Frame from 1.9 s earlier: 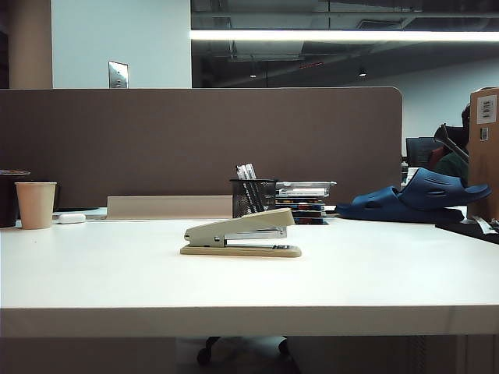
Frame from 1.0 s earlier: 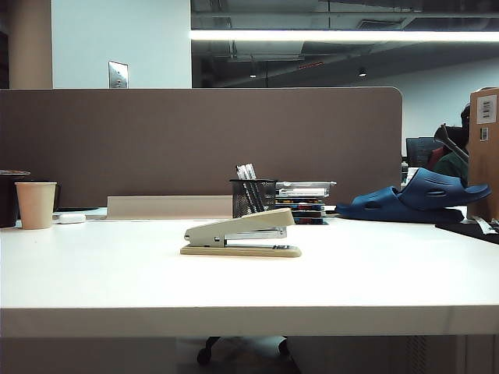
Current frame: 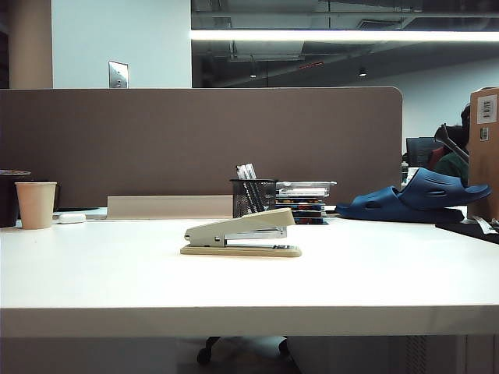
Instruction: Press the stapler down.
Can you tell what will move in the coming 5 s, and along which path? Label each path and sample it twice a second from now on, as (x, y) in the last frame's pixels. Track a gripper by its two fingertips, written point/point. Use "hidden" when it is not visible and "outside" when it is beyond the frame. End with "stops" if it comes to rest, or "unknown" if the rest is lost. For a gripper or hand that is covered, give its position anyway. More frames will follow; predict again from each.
robot's right gripper: outside outside outside outside (371, 14)/(371, 14) (309, 101)/(309, 101) (294, 151)/(294, 151) (282, 190)/(282, 190) (274, 196)/(274, 196) (280, 205)/(280, 205) (283, 211)/(283, 211)

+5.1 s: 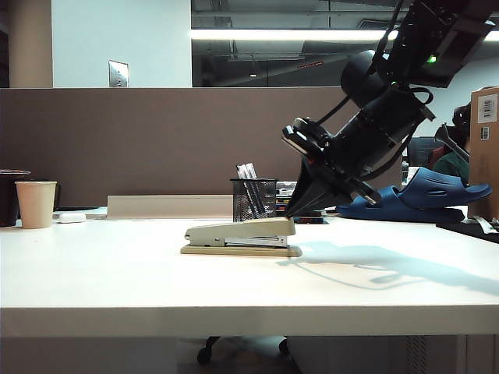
robot's right gripper: (284, 216)/(284, 216) (283, 219)/(283, 219) (288, 234)/(288, 234) (282, 209)/(282, 209) (277, 191)/(277, 191) (279, 199)/(279, 199) (281, 204)/(281, 204) (281, 216)/(281, 216) (281, 216)/(281, 216) (281, 216)/(281, 216) (281, 210)/(281, 210)

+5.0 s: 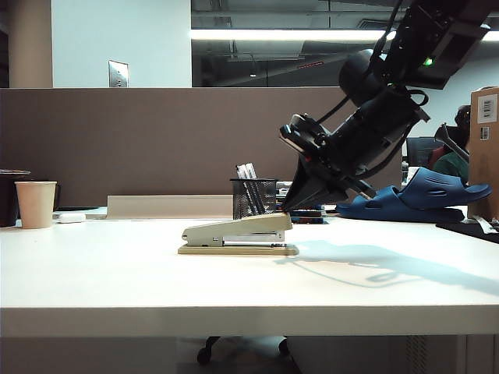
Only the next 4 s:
robot's right gripper: (281, 211)/(281, 211) (281, 182)/(281, 182) (294, 102)/(294, 102) outside outside stops

